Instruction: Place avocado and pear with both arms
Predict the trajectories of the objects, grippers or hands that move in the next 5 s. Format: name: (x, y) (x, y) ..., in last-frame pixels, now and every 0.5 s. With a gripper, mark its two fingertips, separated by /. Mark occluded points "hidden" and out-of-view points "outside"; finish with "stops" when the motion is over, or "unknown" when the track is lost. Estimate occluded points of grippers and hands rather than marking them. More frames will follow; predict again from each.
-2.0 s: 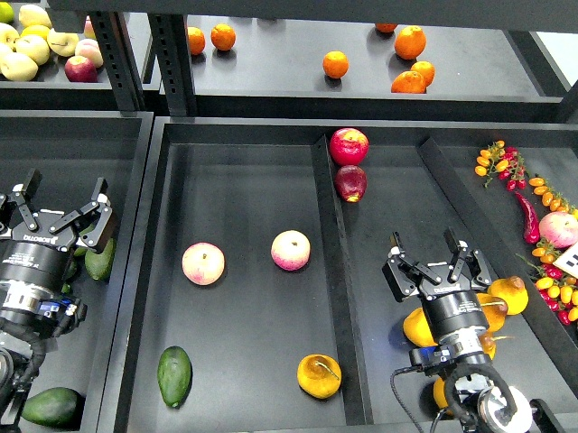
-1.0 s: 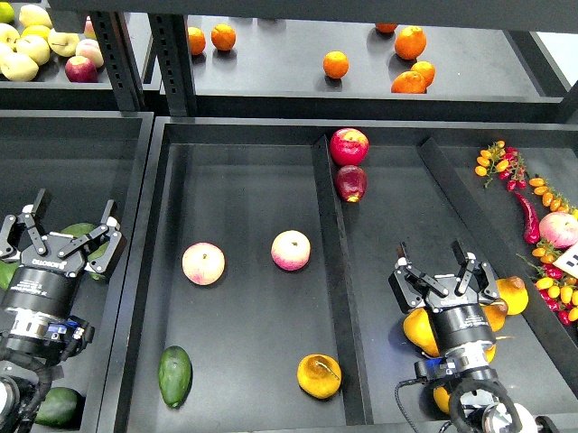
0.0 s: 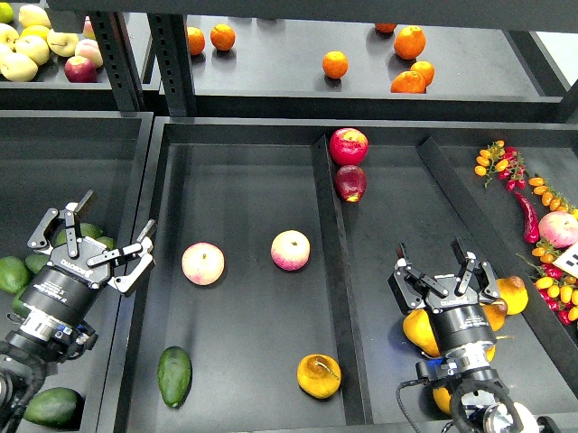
robot's left gripper: (111, 198)/(162, 231) (146, 186)/(174, 242) (199, 207)/(197, 266) (211, 252)/(182, 302) (231, 298)/(184, 329) (223, 346)/(171, 369) (208, 354)/(156, 373) (214, 361)/(163, 374) (197, 365)/(145, 378) (201, 379)/(149, 390) (198, 377)/(147, 387)
robot's right gripper: (452, 249)/(403, 252) (445, 243)/(395, 247) (438, 226)/(389, 231) (438, 214)/(388, 219) (438, 214)/(388, 219) (442, 210)/(392, 213) (444, 207)/(394, 210) (446, 206)/(396, 208) (448, 204)/(398, 206) stops

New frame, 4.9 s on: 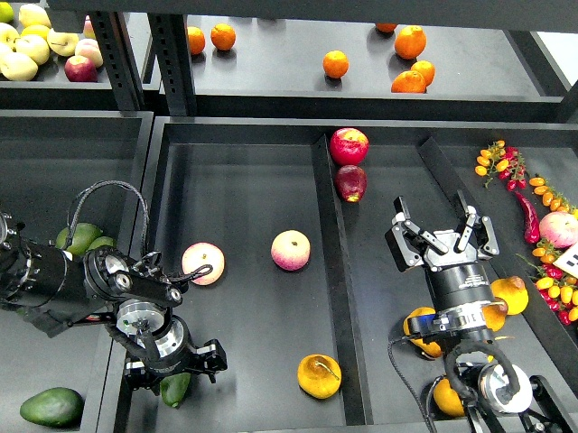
slim green avocado: (174, 376) (174, 376) (177, 373) (179, 371) (179, 370) (181, 369) (189, 357) (177, 320) (149, 279) (89, 280) (47, 311)
robot's left gripper: (199, 378)/(148, 389) (200, 368)/(151, 378) (197, 367)/(151, 377) (195, 372)/(154, 383) (188, 375)/(157, 383) (179, 378)/(161, 383) (199, 360)/(182, 366) (178, 303)/(161, 310) (117, 265)/(99, 273) (28, 279)/(8, 288) (3, 329)/outside
robot's right gripper: (451, 201)/(400, 203) (453, 200)/(402, 202) (454, 199)/(403, 201) (455, 199)/(405, 200) (454, 200)/(404, 201) (453, 200)/(403, 201) (450, 198)/(400, 200) (445, 192)/(394, 196) (449, 193)/(400, 198) (445, 174)/(396, 180) (416, 135)/(367, 145)

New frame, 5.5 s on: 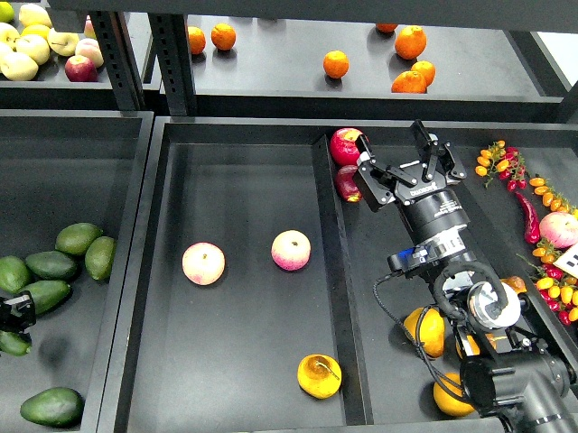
slim green avocado: (7, 341) (21, 351) (31, 362) (33, 362) (34, 362) (34, 362) (34, 362) (34, 362) (34, 362) (34, 362) hidden
robot's left gripper: (14, 344)/outside (26, 341)/outside (45, 312)/outside (74, 211)/(41, 253) (86, 111)/(95, 168) (107, 137)/(139, 183) (115, 180)/(162, 203) (92, 196)/(143, 216) (89, 204)/(140, 224) (95, 205)/(145, 226) (101, 207)/(151, 228)
robot's right gripper: (409, 132)/(360, 142) (404, 130)/(355, 142) (404, 131)/(355, 143) (401, 153)/(354, 165) (437, 174)/(393, 201) (426, 212)/(391, 251) (396, 247)/(376, 297) (370, 317)/(375, 372) (346, 340)/(355, 394) (329, 332)/(336, 383) (324, 337)/(330, 385)

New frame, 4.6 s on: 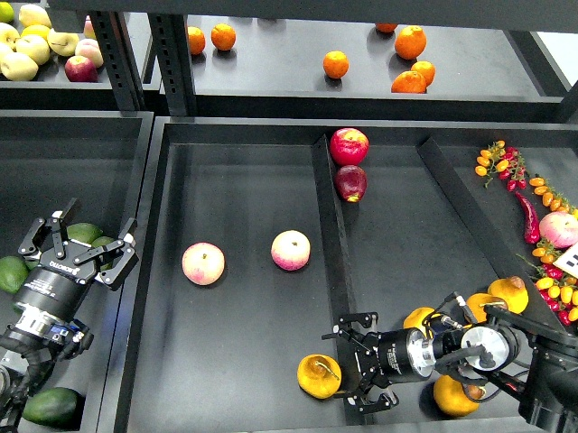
yellow pear: (319, 376) (319, 376) (317, 373) (315, 372) (313, 366) (310, 328) (342, 304) (387, 314) (394, 349) (396, 366) (395, 370)
robot's left gripper: (96, 205)/(146, 226) (102, 207)/(152, 229) (105, 206)/(154, 228) (105, 208)/(154, 230) (105, 208)/(154, 230) (109, 212)/(158, 234) (114, 214)/(162, 237) stops
robot's right gripper: (326, 332)/(332, 383) (324, 339)/(329, 385) (322, 342)/(326, 381) (319, 355)/(320, 371) (317, 353)/(317, 364) (319, 306)/(318, 316) (363, 282)/(361, 292) (402, 309)/(400, 320) (404, 354)/(402, 367) (408, 355)/(405, 380) (412, 346)/(407, 391)

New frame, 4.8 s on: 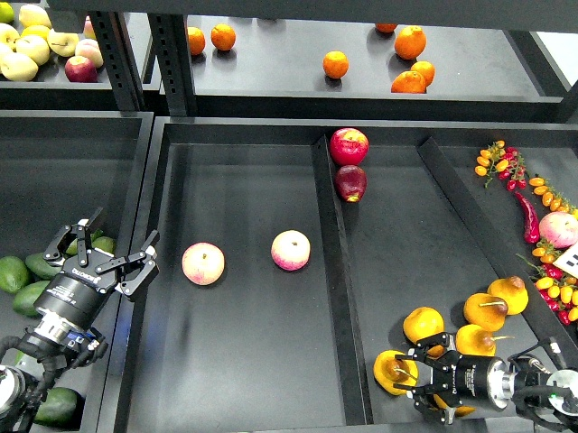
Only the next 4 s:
robot's left gripper: (117, 215)/(165, 238) (117, 215)/(165, 239) (119, 216)/(166, 240) (114, 217)/(161, 240) (109, 212)/(158, 235) (101, 216)/(151, 238) (101, 237)/(150, 259) (91, 227)/(144, 251) (88, 211)/(142, 235)
robot's right gripper: (411, 350)/(407, 387) (412, 334)/(407, 382) (422, 243)/(400, 286) (406, 170)/(364, 196) (433, 174)/(388, 188) (425, 173)/(378, 189) (425, 236)/(376, 251) (425, 271)/(375, 286) (436, 230)/(388, 237)

